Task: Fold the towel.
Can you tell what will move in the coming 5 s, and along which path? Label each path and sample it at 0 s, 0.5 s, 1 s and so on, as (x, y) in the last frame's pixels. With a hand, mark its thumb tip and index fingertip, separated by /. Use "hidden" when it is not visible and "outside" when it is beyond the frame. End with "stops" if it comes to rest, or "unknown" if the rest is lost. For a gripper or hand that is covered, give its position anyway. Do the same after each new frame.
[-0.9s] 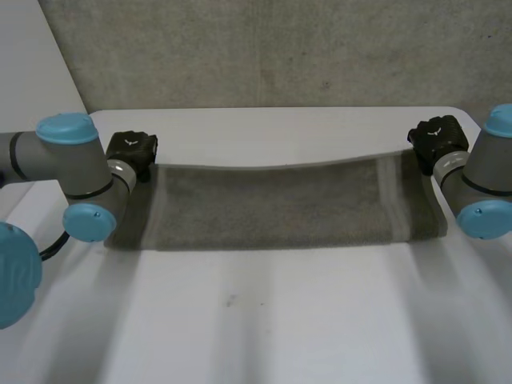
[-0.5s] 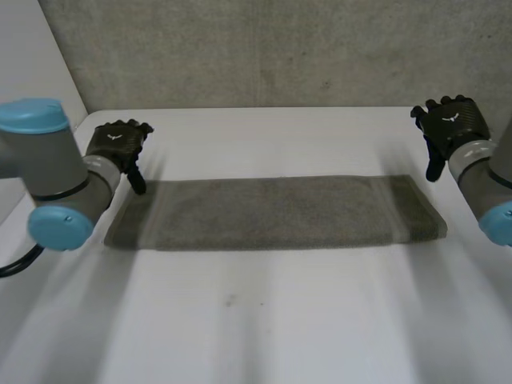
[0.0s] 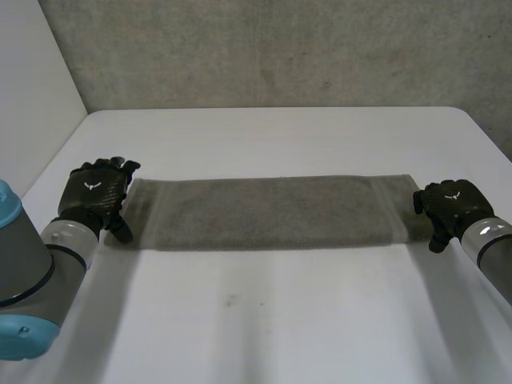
gray towel: (277, 213) (278, 212) (327, 223) (338, 226) (348, 230) (309, 230) (298, 230) (290, 231) (280, 232) (272, 233) (272, 237)
left robot hand: (128, 240)/(138, 166) (131, 243)/(140, 169) (132, 248)/(141, 173) (132, 247)/(140, 171) (131, 246)/(139, 169) (132, 247)/(140, 170) (151, 222)/(162, 142) (161, 218)/(170, 138) (167, 222)/(174, 142) (189, 227)/(195, 147) (252, 240)/(258, 167)
right robot hand: (434, 250)/(418, 210) (442, 236)/(431, 219) (506, 242)/(494, 226) (481, 212)/(470, 196) (456, 182)/(447, 166) (269, 235)/(259, 223) (317, 246)/(293, 187) (305, 248)/(278, 193) (259, 253)/(234, 216) (243, 250)/(221, 218) (316, 232)/(304, 159)

